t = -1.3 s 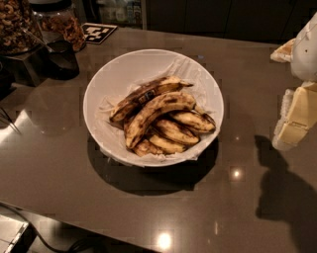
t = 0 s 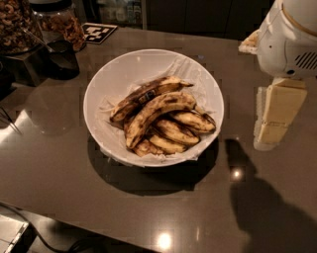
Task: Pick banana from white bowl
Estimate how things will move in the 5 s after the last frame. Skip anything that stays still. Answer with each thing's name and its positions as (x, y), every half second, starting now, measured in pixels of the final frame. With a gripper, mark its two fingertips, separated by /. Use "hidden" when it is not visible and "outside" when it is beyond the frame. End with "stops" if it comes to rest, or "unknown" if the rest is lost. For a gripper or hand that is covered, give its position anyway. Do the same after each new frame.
robot gripper: (262, 148)/(240, 49) (257, 149)/(233, 46) (228, 151)/(198, 43) (211, 150)/(177, 40) (188, 145)/(155, 37) (166, 137)/(139, 43) (156, 131)/(140, 57) (158, 129)/(145, 75) (160, 131)/(149, 88) (158, 134)/(150, 97) (157, 132)/(151, 101)

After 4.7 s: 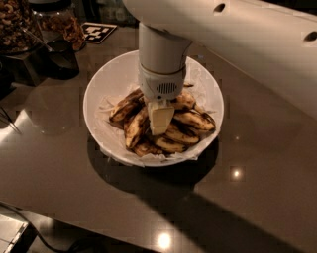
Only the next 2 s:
curved brown-spotted banana: (157, 112) (157, 112) (158, 113) (166, 110) (168, 100)
robot gripper: (158, 135)/(151, 100) (157, 131)/(151, 102) (156, 126)/(151, 103) (165, 123)/(157, 97) (169, 113)/(158, 87)

